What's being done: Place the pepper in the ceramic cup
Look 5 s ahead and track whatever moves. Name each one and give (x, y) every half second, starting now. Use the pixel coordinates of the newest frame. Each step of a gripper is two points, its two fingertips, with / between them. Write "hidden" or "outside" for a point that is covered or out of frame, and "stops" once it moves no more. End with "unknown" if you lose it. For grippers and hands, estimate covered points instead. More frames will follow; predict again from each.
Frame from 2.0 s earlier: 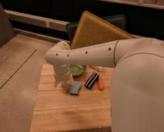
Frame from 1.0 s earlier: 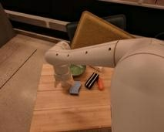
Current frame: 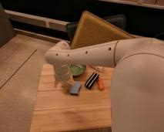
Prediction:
robot's right gripper: (56, 88)/(72, 86) (60, 85)/(76, 82) (73, 79)/(88, 77) (73, 82)/(87, 81) (84, 82)/(98, 81) (91, 83)/(104, 82) (91, 83)/(104, 81) (93, 86)/(105, 81) (92, 86)/(105, 84) (95, 87)/(104, 86) (98, 85)/(102, 84)

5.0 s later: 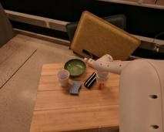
orange pepper: (101, 83) (98, 67) (83, 57) (68, 59) (68, 59) (62, 63) (62, 67) (60, 71) (60, 72) (61, 71) (61, 72)
robot's right gripper: (98, 85)/(102, 84) (95, 70)/(100, 69) (79, 62)/(83, 60) (65, 64)/(70, 62) (65, 63)/(69, 62) (59, 67)/(63, 65) (59, 72)/(63, 70) (57, 75)/(61, 73) (58, 76)/(61, 73) (56, 77)/(64, 71) (55, 77)/(65, 70)

